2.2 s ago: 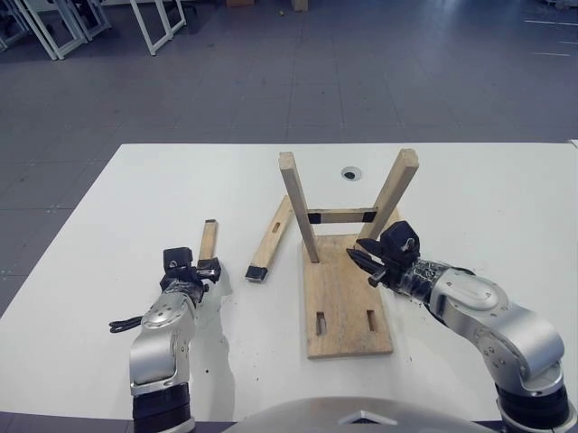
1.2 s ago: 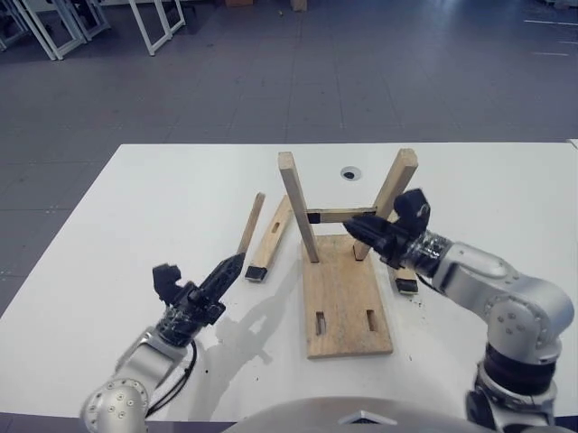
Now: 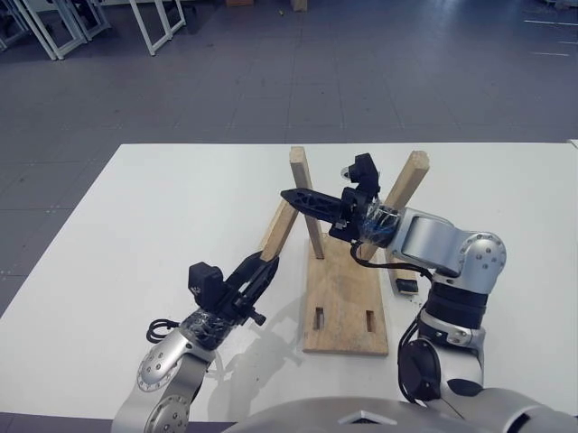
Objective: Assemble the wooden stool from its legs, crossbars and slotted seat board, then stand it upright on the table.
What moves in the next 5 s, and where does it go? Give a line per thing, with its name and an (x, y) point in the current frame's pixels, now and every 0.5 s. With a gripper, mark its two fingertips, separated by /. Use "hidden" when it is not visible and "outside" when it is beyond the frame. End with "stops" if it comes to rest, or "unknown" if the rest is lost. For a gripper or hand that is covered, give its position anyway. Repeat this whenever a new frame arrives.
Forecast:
short wooden crossbar with black ends: (280, 227) (283, 223) (289, 225) (321, 227) (395, 220) (418, 205) (410, 209) (408, 212) stops
left gripper: (263, 251)/(278, 258) (266, 244)/(282, 250) (274, 246)/(290, 252) (263, 248)/(285, 254) (229, 251)/(260, 250) (220, 254)/(255, 250) (221, 254)/(257, 251) (223, 256)/(258, 253) stops
right gripper: (280, 194)/(291, 190) (290, 203)/(301, 199) (286, 204)/(297, 201) (316, 202)/(328, 199) (391, 198)/(404, 192) (415, 191)/(432, 181) (409, 192)/(424, 186) (407, 194)/(421, 188) (406, 196)/(420, 190) (405, 198)/(419, 192) (406, 200)/(421, 195)

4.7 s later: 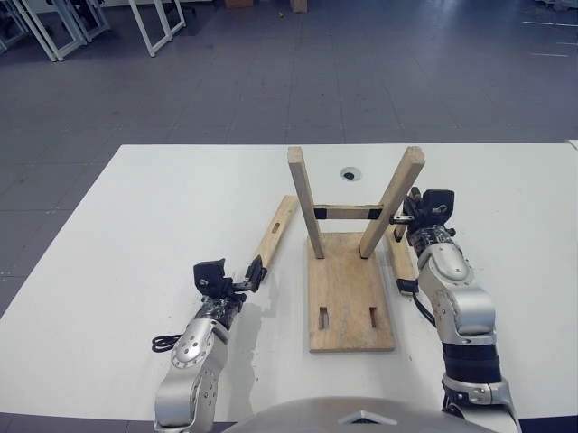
short wooden crossbar with black ends: (406, 216) (408, 216) (436, 221) (433, 223) (433, 223) (433, 223) (434, 223) (424, 196) (400, 129) (373, 114) (358, 172)
slotted wooden leg: (398, 248) (401, 249) (424, 253) (425, 253) (425, 253) (425, 253) (424, 253) (392, 232) (315, 177) (273, 172) (283, 222)
left gripper: (225, 259)/(260, 255) (226, 259)/(261, 255) (224, 256)/(259, 253) (224, 256)/(259, 253) (227, 256)/(262, 253) (227, 256)/(263, 253) (225, 257)/(261, 253) (241, 247)/(272, 246) (285, 220)/(304, 231) (307, 209)/(319, 226) (305, 211)/(317, 224)
right gripper: (405, 199)/(419, 193) (407, 200)/(422, 196) (426, 230)/(447, 230) (443, 142)/(481, 139) (431, 115)/(467, 110) (468, 109)/(511, 110) (437, 212)/(468, 210) (406, 268)/(427, 261) (375, 256)/(388, 236) (348, 258)/(355, 231) (337, 279)/(344, 253)

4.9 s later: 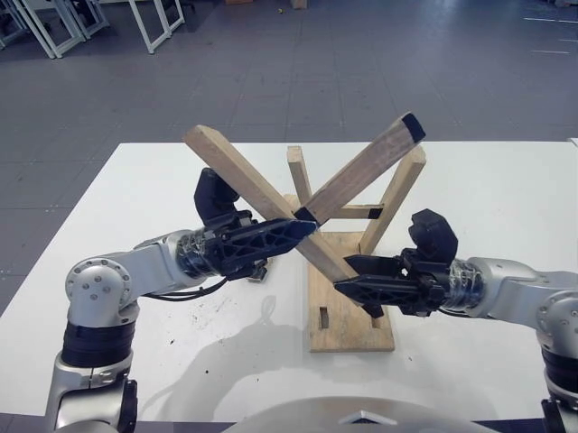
wooden stool seat with two legs and crossbar attached: (352, 257) (352, 257) (352, 253) (351, 249) (350, 243) (349, 234) stops
short wooden crossbar with black ends: (360, 171) (348, 173) (353, 215) (357, 257) (361, 287) (359, 274) stops
slotted wooden leg: (283, 220) (286, 229) (291, 250) (297, 271) (301, 284) (300, 269) stops
slotted wooden leg: (273, 237) (273, 237) (273, 237) (273, 237) (273, 237) (273, 237) (273, 237) (272, 237) (274, 228) (307, 179) (340, 131)
left gripper: (306, 211)/(318, 226) (303, 211)/(314, 220) (312, 236)/(320, 252) (322, 260)/(327, 283) (323, 278)/(326, 307) (289, 263)/(297, 293) (249, 239)/(277, 263) (249, 255)/(276, 265) (249, 251)/(271, 254) (261, 226)/(279, 232) (273, 200)/(287, 209)
right gripper: (333, 285)/(343, 259) (350, 253)/(348, 230) (363, 274)/(367, 251) (377, 294)/(387, 273) (383, 309)/(399, 288) (367, 301)/(385, 279) (375, 281)/(397, 267) (383, 256)/(406, 247) (380, 221)/(403, 214) (350, 168)/(361, 169) (320, 114)/(320, 124)

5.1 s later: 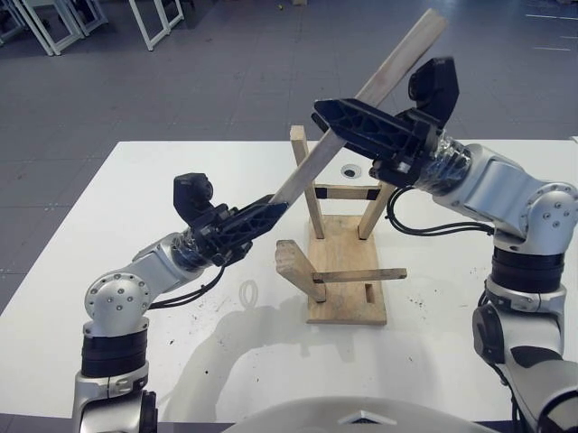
wooden stool seat with two legs and crossbar attached: (349, 234) (349, 234) (349, 234) (349, 234) (345, 234) (342, 223) (339, 209) (342, 201) (344, 193) stops
short wooden crossbar with black ends: (359, 274) (359, 274) (359, 274) (359, 274) (359, 276) (349, 261) (338, 240) (335, 226) (333, 211) stops
slotted wooden leg: (300, 269) (300, 269) (300, 269) (300, 269) (300, 275) (293, 255) (284, 229) (286, 214) (287, 200) stops
slotted wooden leg: (347, 121) (399, 159) (451, 197) (442, 247) (429, 271) (412, 259) (392, 240) (387, 229) (381, 219) stops
left gripper: (275, 195)/(289, 205) (267, 199)/(280, 207) (259, 202)/(271, 209) (260, 208)/(275, 214) (260, 210)/(276, 216) (233, 205)/(254, 207) (199, 198)/(226, 195) (257, 190)/(284, 193) (316, 181)/(342, 191) (325, 185)/(348, 205) (303, 189)/(325, 212)
right gripper: (314, 104)/(312, 115) (366, 153)/(364, 151) (417, 201)/(416, 187) (409, 260)/(405, 237) (394, 290)/(389, 262) (377, 277)/(376, 250) (360, 255)/(363, 231) (357, 242)/(361, 220) (353, 229)/(359, 209) stops

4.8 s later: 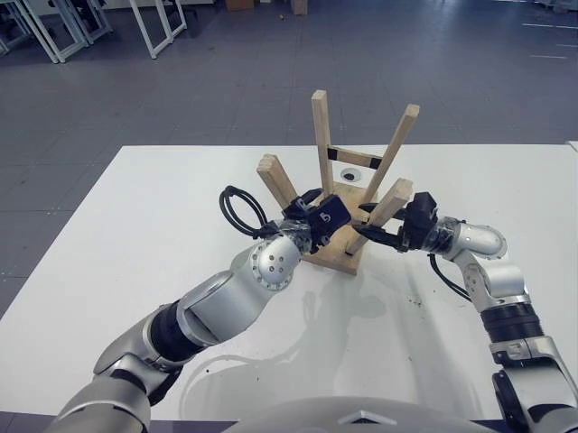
short wooden crossbar with black ends: (332, 209) (330, 212) (328, 215) (332, 219) (334, 223) (325, 225) stops
slotted wooden leg: (286, 197) (284, 197) (281, 198) (285, 202) (286, 209) (279, 209) (279, 206) (281, 204) stops
slotted wooden leg: (380, 216) (378, 216) (377, 216) (380, 217) (381, 218) (372, 223) (371, 231) stops
left gripper: (322, 189)/(343, 216) (273, 188)/(298, 205) (224, 187)/(252, 194) (226, 201)/(253, 204) (273, 232)/(295, 242) (271, 247)/(294, 261) (274, 246)/(298, 260) (277, 245)/(302, 257) (276, 244)/(299, 255) stops
right gripper: (351, 226)/(358, 207) (350, 227)/(356, 207) (349, 228)/(354, 207) (352, 231)/(356, 210) (354, 235)/(356, 213) (349, 248)/(352, 222) (364, 252)/(373, 222) (378, 209)/(392, 181) (364, 158)/(382, 141) (350, 106)/(373, 101) (351, 195)/(368, 185)

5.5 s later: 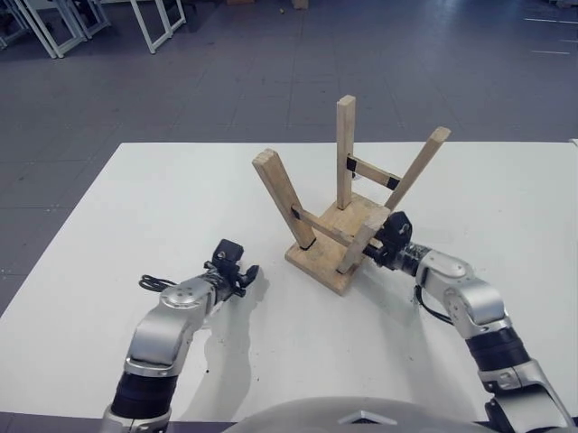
wooden stool seat with two legs and crossbar attached: (355, 207) (354, 207) (354, 207) (345, 212) (345, 217) (346, 218) (346, 218) (345, 218) (357, 323) (349, 306) (342, 290)
short wooden crossbar with black ends: (324, 227) (324, 228) (324, 228) (295, 218) (275, 206) (275, 205) (275, 205) (275, 200) (253, 293) (261, 281) (269, 268)
slotted wooden leg: (284, 198) (284, 198) (284, 198) (270, 190) (265, 176) (266, 175) (267, 175) (270, 172) (261, 265) (264, 264) (268, 263)
slotted wooden leg: (364, 239) (365, 240) (366, 240) (315, 238) (275, 235) (274, 234) (274, 234) (266, 230) (230, 311) (241, 282) (251, 252)
left gripper: (232, 253)/(258, 266) (256, 159)/(284, 168) (279, 65)/(309, 69) outside outside outside (239, 214)/(259, 246) (263, 199)/(282, 229) (245, 272)/(232, 290) (234, 277)/(229, 308) (223, 281)/(227, 326)
right gripper: (358, 247)/(370, 235) (356, 251)/(368, 237) (354, 255)/(367, 239) (316, 237)/(329, 221) (288, 231)/(302, 216) (341, 230)/(352, 211) (406, 218)/(414, 195) (379, 210)/(381, 194) (414, 272)/(396, 261) (418, 295)/(408, 272) (423, 317)/(420, 283)

